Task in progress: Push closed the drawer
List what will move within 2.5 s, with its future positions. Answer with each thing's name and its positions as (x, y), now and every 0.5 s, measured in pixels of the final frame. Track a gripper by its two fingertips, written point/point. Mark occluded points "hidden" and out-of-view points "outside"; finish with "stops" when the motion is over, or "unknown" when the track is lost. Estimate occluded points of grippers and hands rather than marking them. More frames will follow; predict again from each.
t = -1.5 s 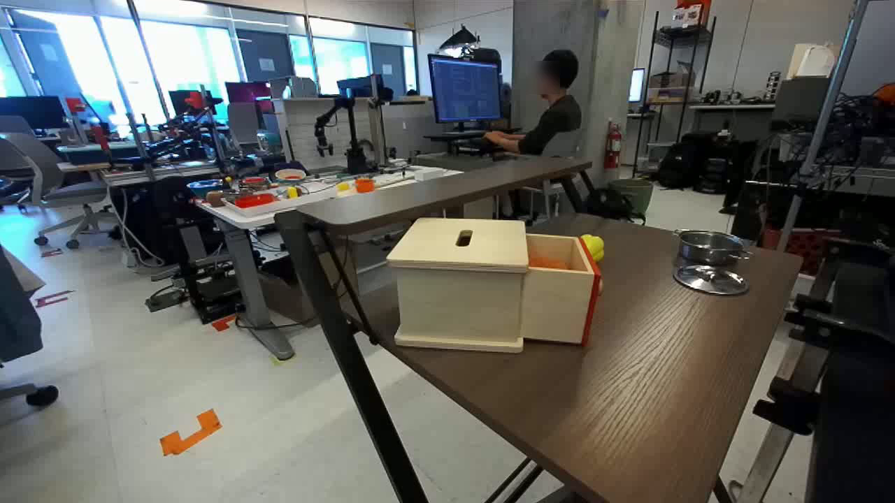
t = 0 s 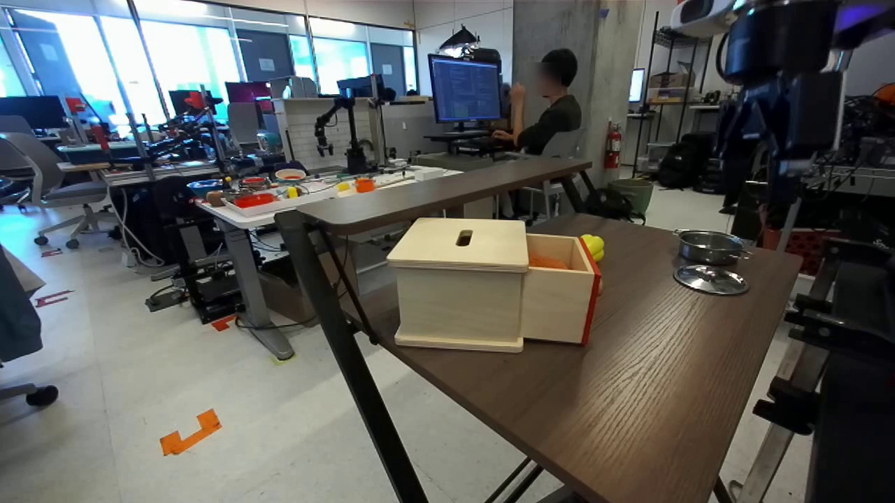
wooden drawer with red front: (545, 288) (545, 288) (545, 288) (544, 288) (515, 285) (477, 282)
gripper: (732, 195)/(779, 205) (686, 245)/(727, 276) (634, 262)/(660, 297) (591, 270)/(607, 306) (563, 265)/(569, 300) (532, 266)/(529, 300)

